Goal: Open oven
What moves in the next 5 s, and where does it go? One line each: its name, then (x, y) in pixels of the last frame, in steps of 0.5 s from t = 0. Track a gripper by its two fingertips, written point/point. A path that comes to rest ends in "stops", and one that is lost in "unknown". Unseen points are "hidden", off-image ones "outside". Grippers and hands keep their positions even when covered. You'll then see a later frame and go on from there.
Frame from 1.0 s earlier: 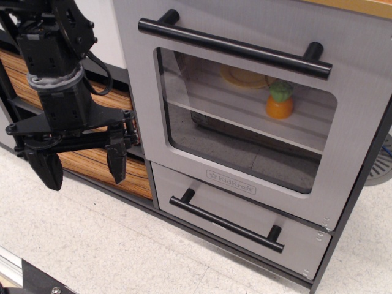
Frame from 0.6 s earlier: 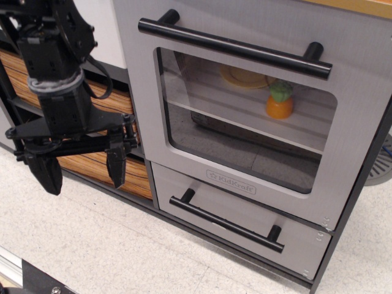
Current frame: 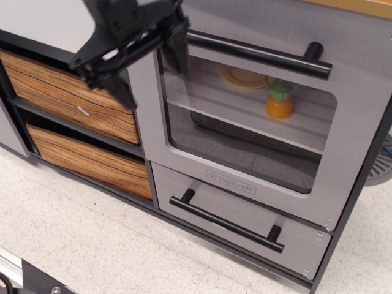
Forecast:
gray oven door with window and black handle: (246, 102) (246, 102) (246, 102) (242, 104) (238, 106) (236, 107) stops
black robot gripper: (132, 109)/(183, 75) (164, 84)/(202, 45) (173, 72)/(201, 33) (167, 80)/(197, 41) (160, 89)/(194, 50) (143, 92)/(184, 52) (73, 141)/(130, 107) (21, 162)/(77, 134) (0, 119)/(43, 92) (14, 88)/(53, 58) (38, 58)/(75, 29)

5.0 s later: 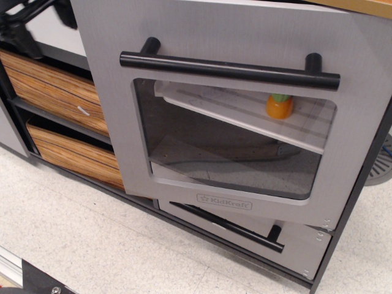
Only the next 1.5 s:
gray oven door with window and black handle: (233, 109) (225, 117) (216, 132) (213, 147)
black robot gripper: (38, 58)/(75, 29) (16, 95)/(63, 75) (0, 146)/(26, 129) (0, 143)/(49, 130)

